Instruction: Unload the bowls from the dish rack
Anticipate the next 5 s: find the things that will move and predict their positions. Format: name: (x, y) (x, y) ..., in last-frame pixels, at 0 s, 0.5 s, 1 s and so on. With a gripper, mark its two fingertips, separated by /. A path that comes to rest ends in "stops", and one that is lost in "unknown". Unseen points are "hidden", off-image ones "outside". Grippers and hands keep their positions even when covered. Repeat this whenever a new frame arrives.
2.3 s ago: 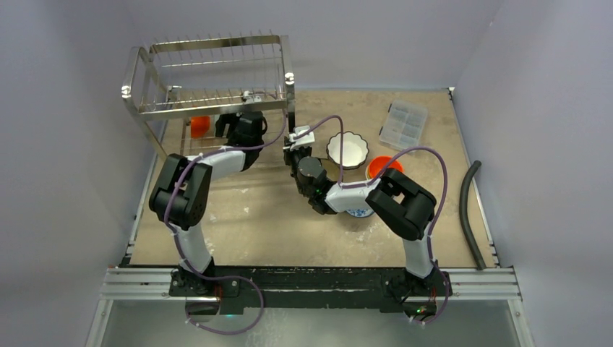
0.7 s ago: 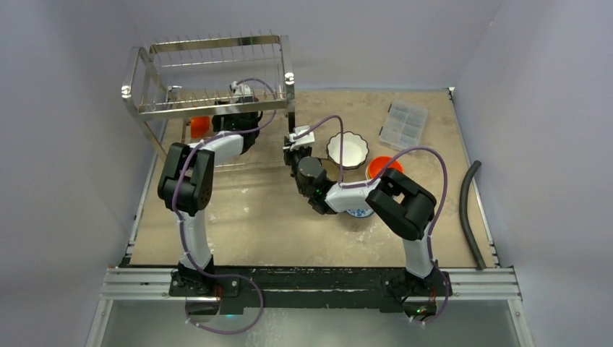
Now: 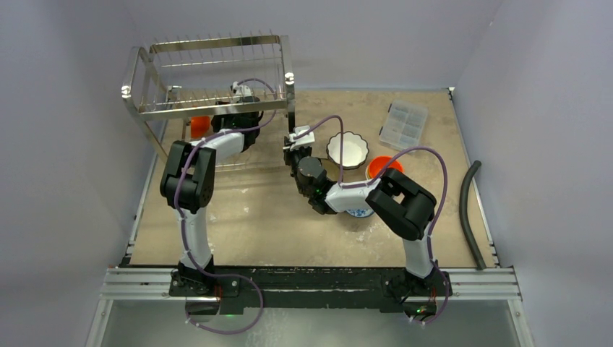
pale green bowl: hidden hidden hidden hidden (222, 132) (223, 138) (227, 142) stops
robot's left gripper: (213, 122)/(230, 122) (213, 121)/(230, 121) (212, 120)/(231, 120) (218, 122)/(236, 125) (215, 130)/(232, 135) (218, 140)/(233, 147) (226, 145)/(244, 153) (230, 143)/(251, 150) (217, 156)/(239, 153) (219, 157)/(236, 149) (213, 157)/(224, 146)

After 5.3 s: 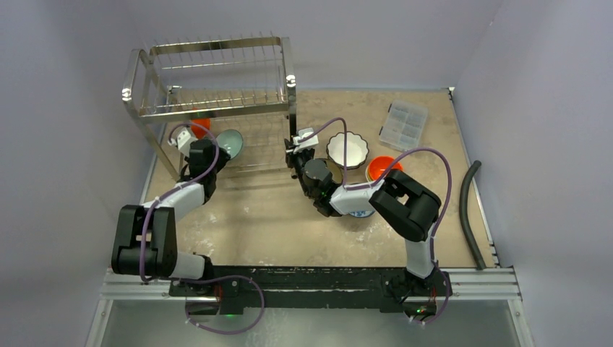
pale green bowl: (228, 144) (232, 145) (232, 145) (234, 156) (236, 169) (241, 178) (244, 178) (251, 181) (259, 185) (275, 188) (311, 192)
orange bowl: (200, 125) (200, 125) (200, 125) (200, 127) (199, 130) (197, 134) (197, 134) (195, 135) stops
robot's left gripper: (215, 159)/(223, 151) (220, 153)/(222, 152) (218, 151)/(219, 150) (218, 157)/(220, 156) (222, 171)/(223, 171) (227, 179)/(228, 178) (230, 179)/(232, 178) (233, 181)/(235, 180) (239, 181)/(240, 181) (264, 182)/(265, 182) (298, 180)/(299, 181)
robot's right gripper: (285, 139)/(291, 137) (285, 139)/(291, 138) (286, 140)/(292, 138) (280, 138)/(298, 133) (289, 146)/(311, 138) (290, 167)/(310, 155) (291, 159)/(304, 154) (290, 145)/(297, 143) (287, 141)/(296, 138) (301, 144)/(321, 137) (332, 150)/(360, 142)

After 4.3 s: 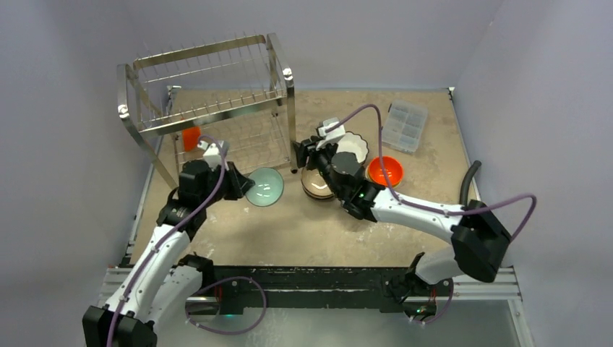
pale green bowl: (263, 187) (299, 191) (335, 195) (354, 197) (361, 198) stops
robot's left gripper: (253, 182)/(254, 182) (285, 180)/(287, 180) (327, 179)/(329, 180) (349, 187)/(350, 187) (357, 186)/(358, 187) stops
robot's right gripper: (294, 142)/(311, 136) (321, 148)/(349, 140) (349, 153)/(379, 147) (372, 154)/(401, 153) (375, 156)/(404, 155) (374, 156)/(403, 155) (374, 156)/(403, 155) (372, 156)/(401, 155) (369, 156)/(399, 155) stops

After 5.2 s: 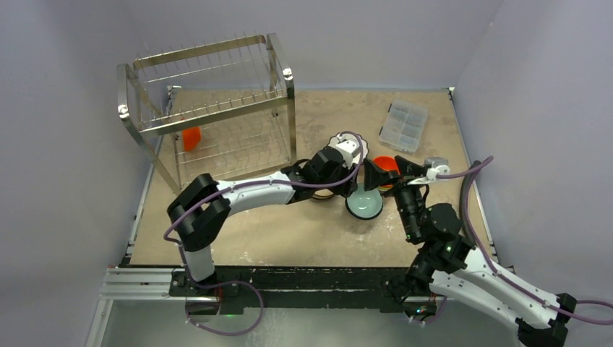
robot's left gripper: (347, 181)/(356, 187) (305, 161)/(323, 167) (258, 168)/(282, 168) (228, 169)/(254, 166) (216, 166)/(243, 163) (208, 165)/(234, 165) (203, 167)/(228, 168) (195, 160)/(219, 161) (196, 135)/(218, 136) (184, 127)/(205, 126) (186, 129)/(206, 129)
robot's right gripper: (365, 157)/(394, 155) (348, 160)/(378, 154) (314, 159)/(342, 150) (289, 147)/(313, 139) (284, 139)/(304, 130) (288, 133)/(296, 130) (292, 135)/(296, 133) stops

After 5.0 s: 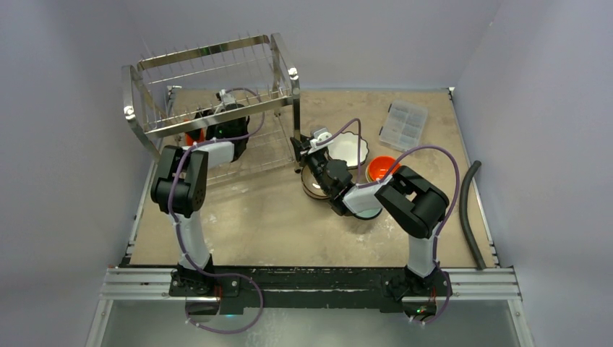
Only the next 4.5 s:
orange bowl: (194, 138) (194, 138) (194, 138) (191, 133) (191, 131) (202, 135) (214, 139) (218, 140) (222, 140) (226, 141)
robot's left gripper: (186, 129)/(206, 130) (182, 131)/(202, 131) (184, 131)/(201, 132) (183, 131)/(199, 130) (183, 130)/(199, 129) (187, 126)/(204, 126) (213, 128)/(227, 133) (221, 133)/(232, 141) (231, 137)/(241, 148) (233, 138)/(244, 150)

